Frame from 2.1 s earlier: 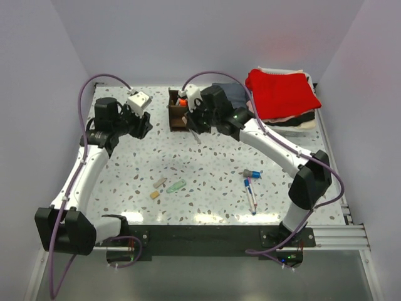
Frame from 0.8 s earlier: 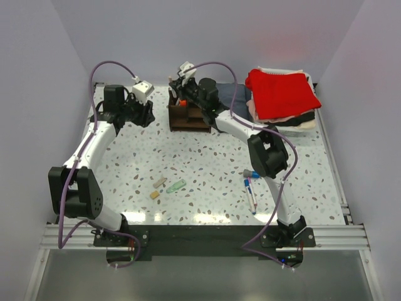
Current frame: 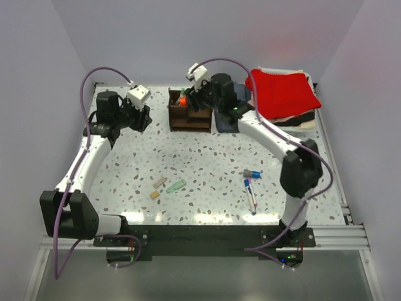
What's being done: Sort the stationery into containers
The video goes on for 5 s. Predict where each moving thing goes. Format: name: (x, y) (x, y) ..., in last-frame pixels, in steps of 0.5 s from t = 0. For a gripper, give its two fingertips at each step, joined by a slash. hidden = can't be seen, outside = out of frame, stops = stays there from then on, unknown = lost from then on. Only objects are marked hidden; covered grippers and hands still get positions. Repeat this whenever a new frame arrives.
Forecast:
white marker with blue cap: (250, 197) (250, 197) (250, 197) (250, 197) (250, 197) (237, 184) (196, 136) (168, 88) (167, 84) (171, 84) (174, 93)
robot's right gripper: (187, 99)/(196, 91) (238, 157)/(244, 155) (243, 183)/(251, 181) (242, 185)/(248, 183) (241, 187)/(247, 186) (237, 188)/(239, 187) (190, 127)/(192, 126) (164, 79)/(166, 77) (162, 77)/(165, 75) (167, 73)/(169, 71) (170, 86)/(172, 84)

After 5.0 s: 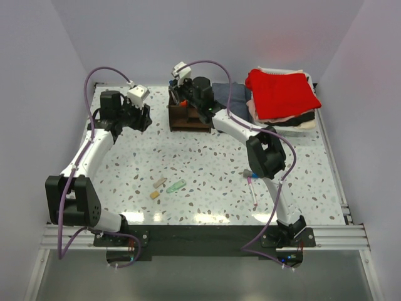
white marker with blue cap: (174, 93) hidden (175, 104) stops
white marker with pink cap: (253, 192) (253, 192) (253, 192) (253, 192) (253, 192) (253, 192) (253, 192) (254, 191) (230, 162) (189, 96) (175, 84)
blue and grey glue stick: (252, 174) (252, 174) (252, 174) (252, 174) hidden hidden hidden hidden (253, 164) stops
robot's left gripper: (142, 116)/(152, 121) (142, 117)/(152, 122) (141, 115)/(151, 121) (140, 111)/(151, 118) (140, 112)/(151, 119) (141, 114)/(151, 120) (142, 116)/(152, 123) (143, 119)/(153, 125) (142, 115)/(153, 122) (137, 103)/(148, 108) (137, 110)/(148, 115)
robot's right gripper: (170, 86)/(172, 84) (172, 90)/(175, 88) (182, 86)/(192, 79) (234, 146)/(243, 141) (242, 177)/(251, 174) (244, 185)/(252, 183) (245, 186)/(252, 184) (247, 185)/(251, 183) (229, 162)/(229, 162) (186, 86)/(187, 86) (174, 74)/(174, 74)

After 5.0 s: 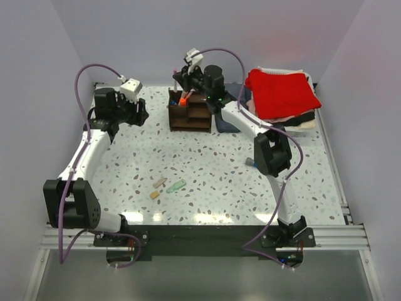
white marker with pink cap: (175, 84) (172, 92) (172, 96) (174, 97) (174, 97) (174, 97) (174, 97) (174, 97) (174, 97) (174, 97) hidden
robot's left gripper: (137, 110)/(148, 115) (137, 109)/(148, 113) (138, 109)/(149, 113) (139, 109)/(150, 114) (140, 109)/(150, 114) (141, 107)/(152, 112) (169, 107)/(177, 122) (187, 122)/(193, 143) (188, 119)/(193, 139) (188, 120)/(194, 139) (229, 121)/(227, 141)
robot's right gripper: (174, 75)/(175, 75) (168, 79)/(168, 79) (169, 89)/(170, 89) (173, 91)/(173, 91) (174, 96)/(177, 93) (177, 93)/(185, 86) (241, 113)/(251, 101) (256, 171)/(258, 155) (257, 171)/(258, 157) (256, 169)/(257, 157) (270, 144)/(279, 131)

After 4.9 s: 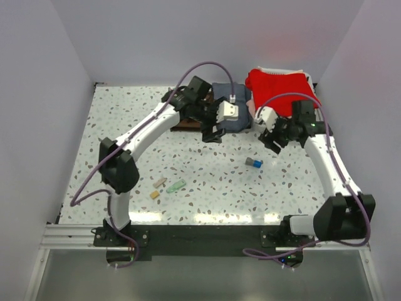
blue and grey glue stick: (254, 163) (254, 163) (254, 163) (254, 163) (254, 163) (254, 163) (251, 159) (237, 140) (227, 119) (225, 106) (234, 111)
robot's left gripper: (222, 121)/(222, 141) (232, 157)/(227, 173) (251, 146)/(248, 162) (254, 151)/(251, 165) (256, 152)/(254, 164) (252, 154)/(250, 164) (251, 156)/(250, 165) (244, 160)/(244, 165) (207, 95)/(208, 100) (225, 109)/(226, 114) (229, 110)/(230, 115)
robot's right gripper: (265, 146)/(272, 132) (278, 161)/(288, 150) (277, 162)/(287, 152) (277, 160)/(287, 150) (278, 158)/(287, 148) (278, 156)/(287, 147) (277, 156)/(287, 147) (277, 151)/(287, 142) (253, 110)/(259, 112) (238, 90)/(242, 96) (238, 100)/(240, 107)

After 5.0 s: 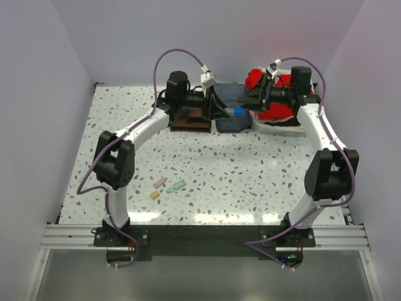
blue and grey glue stick: (234, 112) (235, 112) (237, 111) (239, 106) (240, 106) (241, 97) (232, 88) (217, 94) (206, 105) (202, 110) (204, 112)
robot's left gripper: (229, 110)/(230, 115) (230, 109)/(231, 114) (231, 108)/(232, 113) (234, 102)/(234, 107) (236, 104)/(236, 109) (236, 105)/(236, 110) (195, 96)/(200, 106) (148, 91)/(163, 101) (135, 102)/(151, 110) (136, 108)/(151, 115) (136, 112)/(151, 119)
robot's right gripper: (238, 100)/(241, 106) (239, 104)/(242, 109) (246, 101)/(249, 107) (245, 102)/(248, 108) (243, 104)/(245, 108) (244, 104)/(245, 107) (236, 80)/(239, 79) (208, 103)/(211, 98) (206, 105)/(207, 98) (203, 109)/(203, 103) (203, 110)/(203, 104)

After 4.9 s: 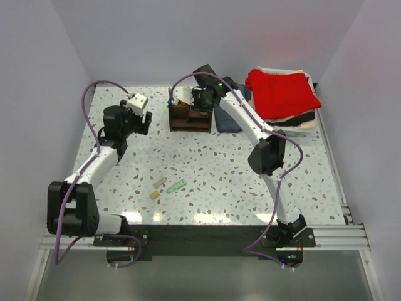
translucent green correction tape: (176, 186) (176, 186) (176, 186) (176, 186) (176, 186) (176, 186) (176, 186) (176, 186) (176, 186) (178, 185) (177, 165)
robot's left gripper: (136, 112)/(151, 119) (136, 114)/(150, 121) (137, 114)/(151, 121) (137, 115)/(153, 123) (141, 136)/(152, 150) (133, 146)/(148, 157) (124, 146)/(141, 155) (121, 146)/(138, 155) (121, 147)/(139, 156) (122, 145)/(139, 154) (124, 131)/(141, 141)
robot's right gripper: (203, 110)/(203, 104) (203, 106)/(203, 100) (201, 105)/(202, 95) (197, 107)/(199, 96) (205, 140)/(205, 127) (199, 177)/(195, 167) (188, 184)/(182, 175) (183, 187)/(177, 178) (184, 186)/(179, 179) (184, 185)/(182, 182) (184, 168)/(186, 164)

